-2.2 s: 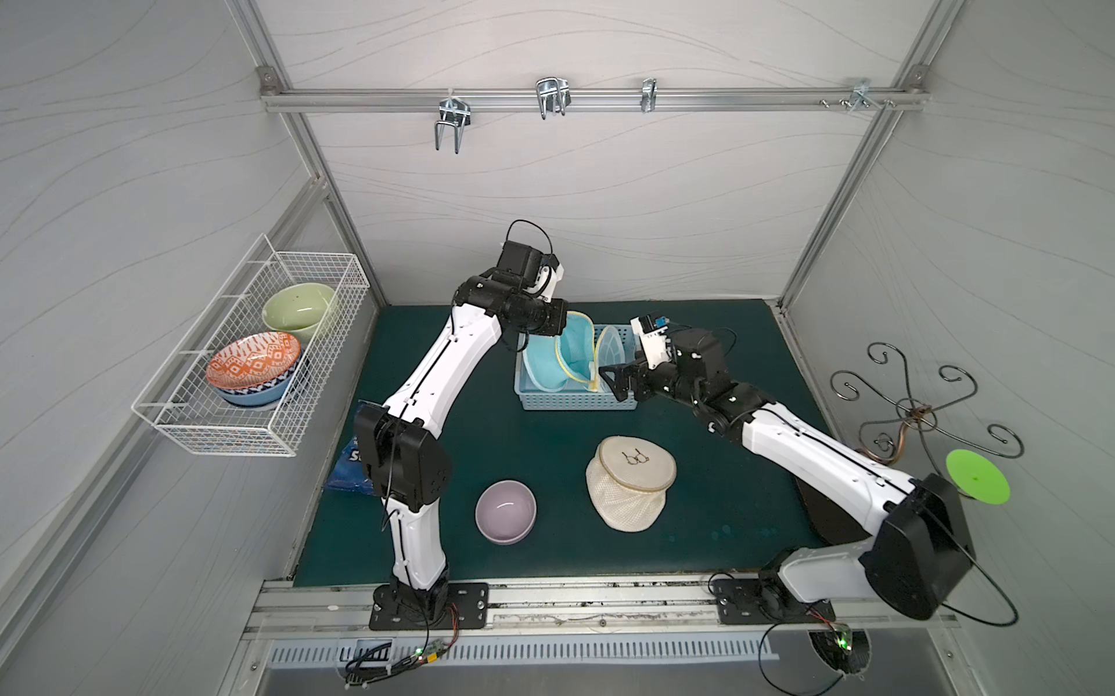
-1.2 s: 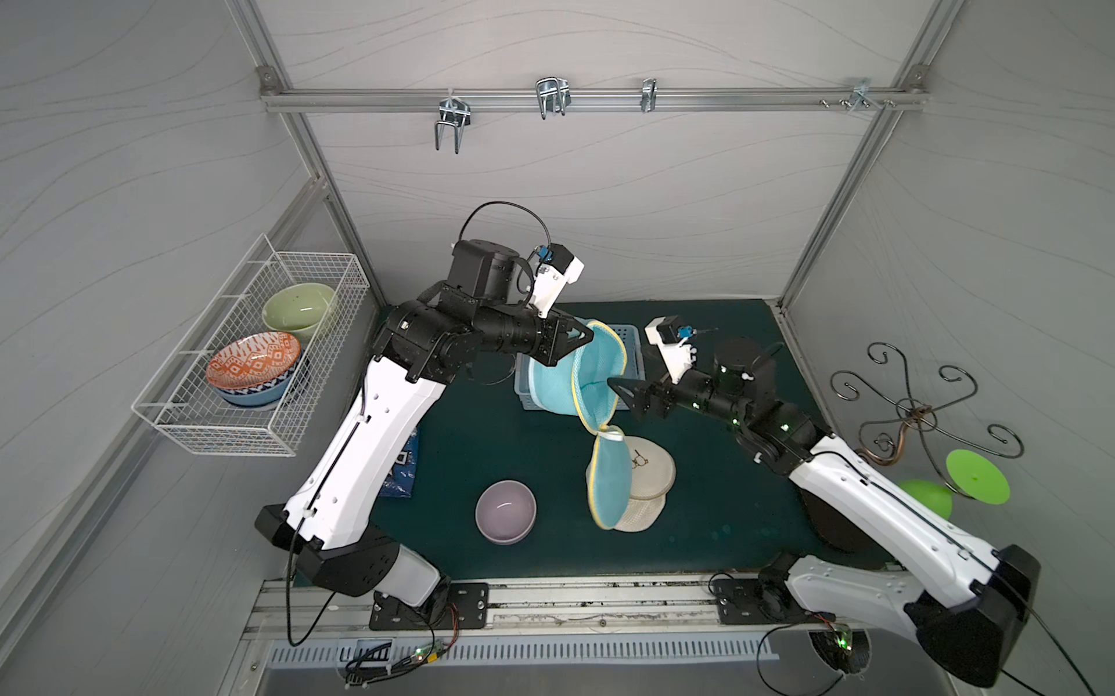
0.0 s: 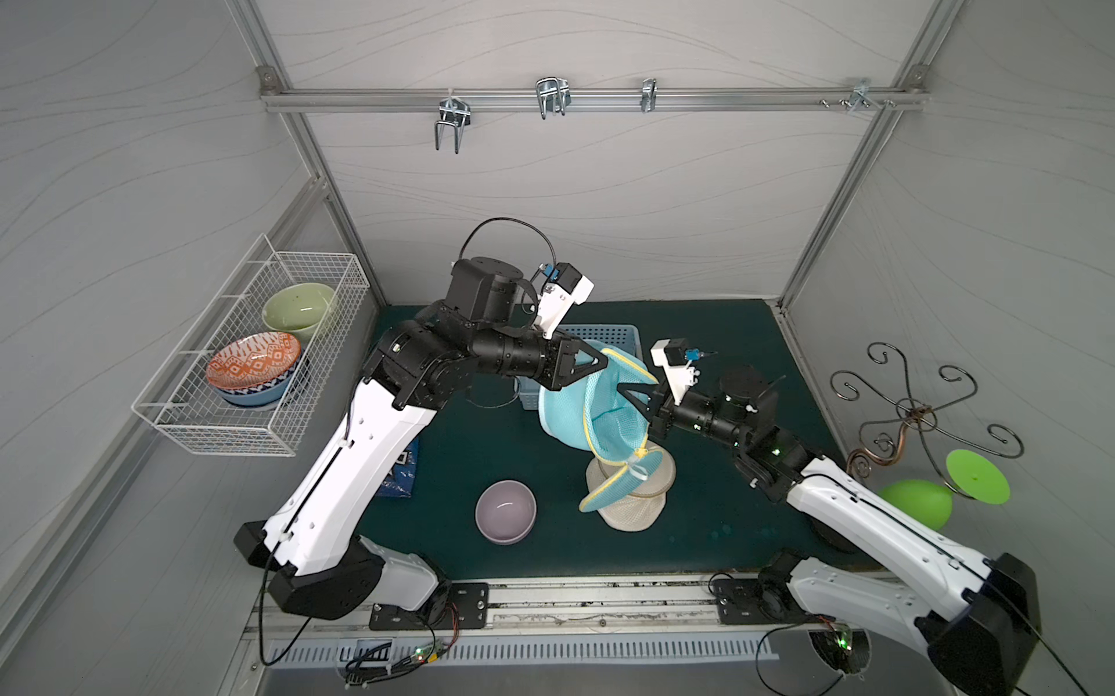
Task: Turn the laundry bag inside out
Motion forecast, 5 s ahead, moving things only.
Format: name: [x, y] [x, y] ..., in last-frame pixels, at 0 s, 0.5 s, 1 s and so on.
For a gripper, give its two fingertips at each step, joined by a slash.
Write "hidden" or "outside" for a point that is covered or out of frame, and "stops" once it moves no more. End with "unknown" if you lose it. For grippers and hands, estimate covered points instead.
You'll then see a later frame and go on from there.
turquoise mesh laundry bag: [598, 416] [603, 428] [608, 442] [620, 457] [635, 450] [623, 450] [592, 458] stops
left gripper: [608, 360]/[606, 364] [588, 355]/[587, 360] [587, 357]/[587, 362] [604, 374]/[604, 377] [591, 375]/[591, 381] [583, 378]/[583, 383] [580, 386]/[580, 390] [580, 386]/[580, 392] [582, 393]/[582, 398] [583, 403]/[583, 407] [583, 411]/[583, 414]
right gripper: [617, 385]/[620, 390] [612, 408]/[613, 413] [604, 434]/[606, 439] [608, 431]/[608, 436] [640, 442]/[641, 448] [636, 441]/[637, 447] [608, 414]/[608, 419] [609, 416]/[610, 421] [610, 417]/[610, 422] [606, 415]/[607, 420] [598, 406]/[598, 412]

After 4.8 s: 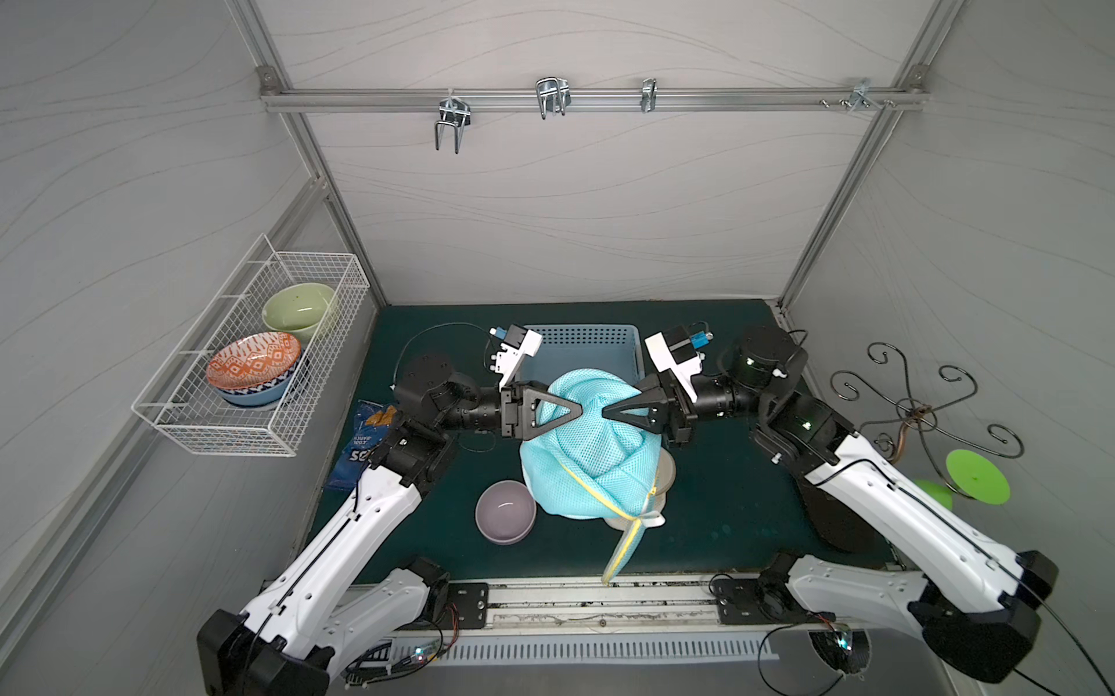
left gripper: [584, 409]/[584, 412] [582, 412]/[582, 416] [579, 415]/[579, 418] [577, 418]/[577, 421] [584, 432]/[584, 437] [586, 434]/[586, 439] [588, 435]/[588, 440] [589, 434]/[589, 439] [588, 431]/[588, 436] [575, 434]/[575, 438] [571, 440]/[571, 444]
right gripper: [601, 411]/[603, 416] [601, 400]/[601, 412] [606, 389]/[606, 410] [611, 378]/[611, 409] [622, 386]/[622, 391] [623, 385]/[623, 390] [617, 391]/[618, 396] [600, 406]/[603, 413] [595, 411]/[598, 420] [637, 386]/[637, 405] [633, 414]/[637, 440]

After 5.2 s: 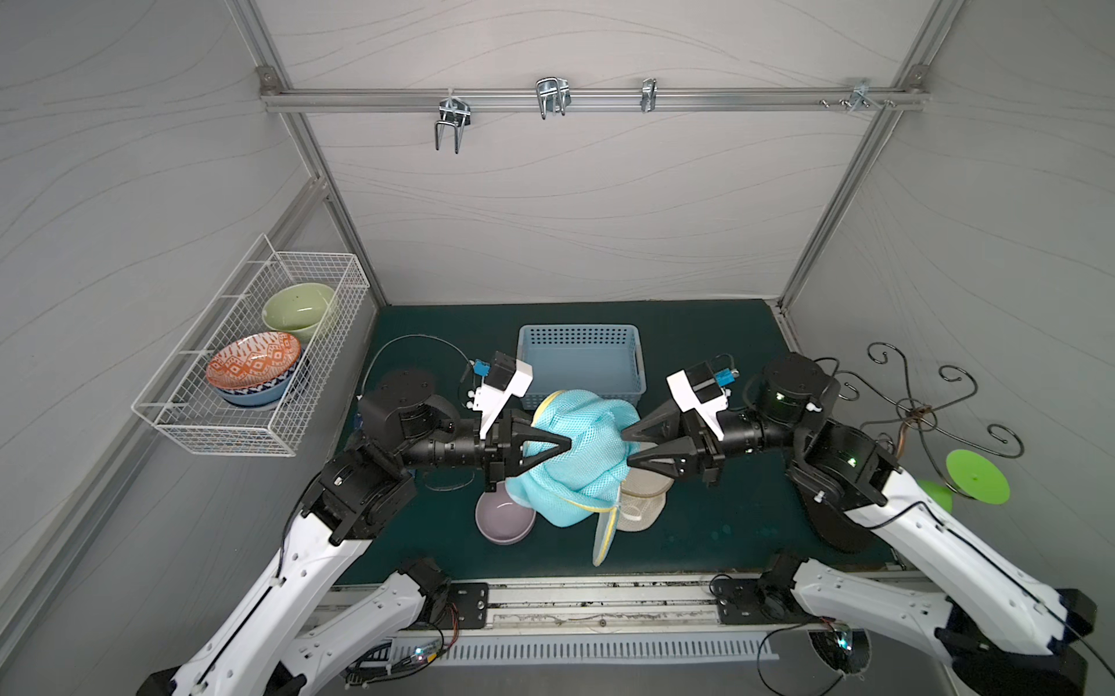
turquoise mesh laundry bag: [573, 461] [575, 464] [574, 463] [574, 461] [575, 461] [571, 462] [573, 454] [577, 445] [578, 441] [577, 433] [574, 414]
left gripper: [571, 442]/[571, 445] [573, 444]/[573, 448] [573, 444]/[573, 448] [572, 442]/[572, 446] [571, 440]/[571, 445] [571, 440]/[571, 445] [572, 423]/[572, 428] [569, 403]/[570, 409] [562, 396]/[563, 401] [553, 390]/[555, 395] [538, 383]/[540, 389]
right gripper: [620, 433]/[627, 461] [616, 437]/[621, 465] [605, 444]/[611, 469] [610, 438]/[614, 468] [621, 426]/[625, 461] [609, 440]/[612, 459] [604, 444]/[606, 449] [603, 433]/[605, 439] [598, 427]/[600, 432] [591, 418]/[593, 423] [582, 401]/[586, 406]

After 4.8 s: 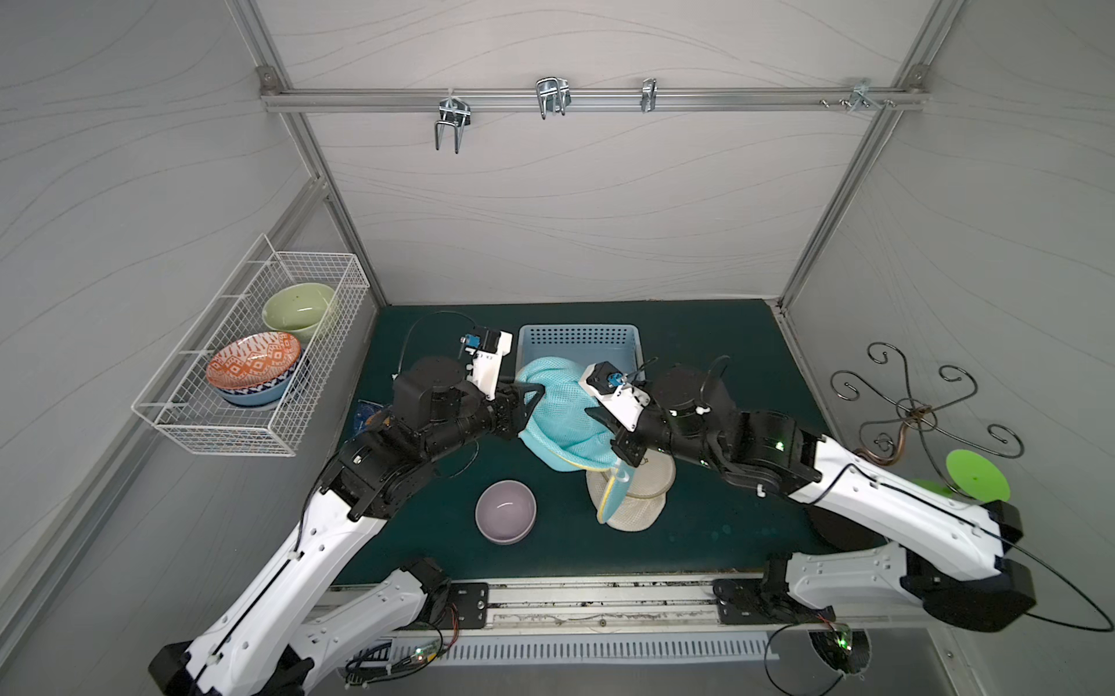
turquoise mesh laundry bag: [575, 423] [571, 395] [568, 402] [564, 428] [585, 405] [591, 383] [599, 365] [605, 350] [596, 350] [586, 355] [577, 361]
left gripper: [544, 386]/[545, 391] [526, 378]/[528, 385] [534, 377]/[535, 384] [514, 363]/[517, 370] [530, 381]/[532, 387] [528, 375]/[530, 380] [534, 367]/[536, 372] [545, 356]/[546, 361] [541, 355]/[543, 360] [545, 365]/[547, 370] [546, 370]/[550, 375]
right gripper: [584, 407]/[587, 412] [580, 388]/[584, 393] [576, 396]/[579, 401] [587, 430]/[589, 434] [618, 391]/[618, 396] [630, 339]/[630, 344] [634, 314]/[632, 319] [638, 303]/[636, 309] [628, 307]/[626, 312] [609, 313]/[607, 319] [594, 320]/[592, 325]

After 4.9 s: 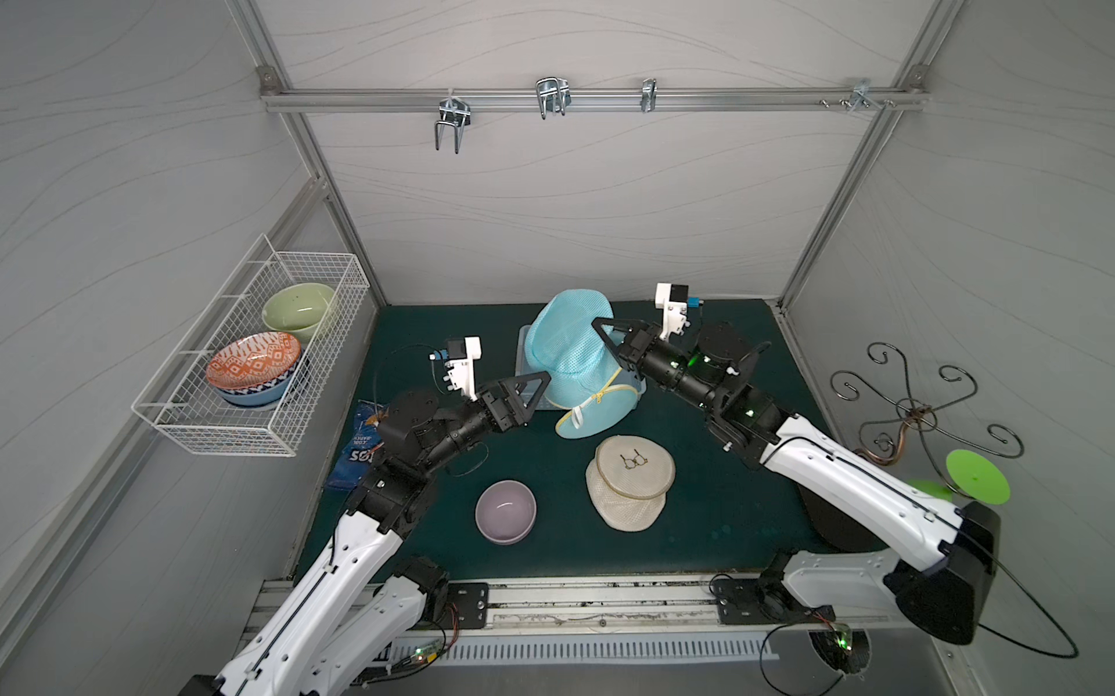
turquoise mesh laundry bag: [578, 358] [564, 379] [569, 365] [546, 360] [524, 366] [506, 390] [504, 403] [514, 402] [524, 394] [542, 388] [556, 394]
left gripper: [547, 372]/[551, 378] [542, 355]/[544, 361] [543, 371]/[546, 377] [541, 367]/[544, 372] [528, 359]/[530, 365] [511, 363]/[513, 368] [508, 363]/[509, 368] [513, 359]/[515, 364] [519, 354]/[521, 359] [527, 354]/[528, 360] [532, 372]/[534, 377]
right gripper: [594, 318]/[592, 324] [591, 330]/[590, 335] [591, 320]/[589, 325] [576, 317]/[574, 322] [563, 338]/[562, 343] [566, 393]/[558, 418] [557, 431]/[542, 468] [534, 436]/[526, 469] [534, 435]/[533, 452] [557, 430]/[557, 436] [578, 444]/[578, 449]

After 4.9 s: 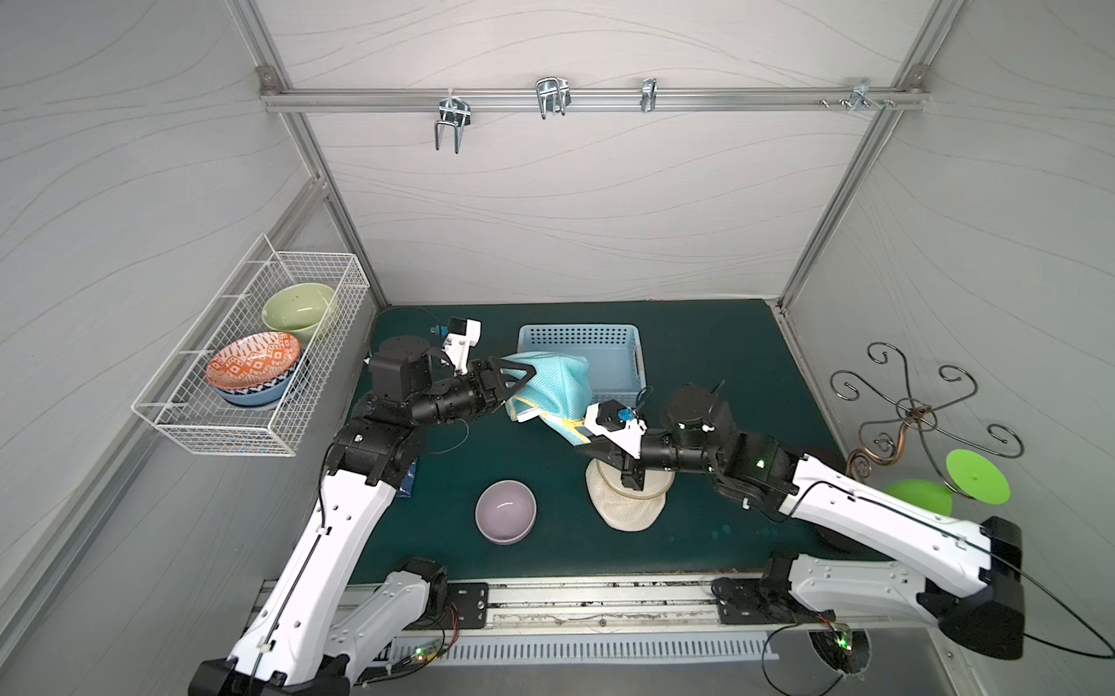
turquoise mesh laundry bag: [552, 393] [564, 397] [564, 407] [566, 409] [569, 419] [573, 429] [566, 428] [582, 436] [586, 428] [579, 420] [578, 422]
left gripper: [533, 367]/[535, 372] [527, 382]/[531, 389] [517, 367]/[521, 376] [551, 404]/[564, 435] [558, 414]/[567, 433] [566, 424]/[569, 432] [552, 416]/[553, 421] [576, 423]/[580, 428] [591, 422]/[598, 427] [586, 416]/[593, 421] [585, 415]/[592, 420]
right gripper: [575, 444]/[575, 449] [587, 445]/[587, 451] [591, 444]/[591, 449] [596, 445]/[596, 451] [598, 449]/[598, 454] [601, 452]/[601, 457] [611, 405]/[602, 418] [607, 376]/[602, 386] [608, 386]/[608, 391] [614, 401]/[612, 409] [614, 408]/[611, 416]

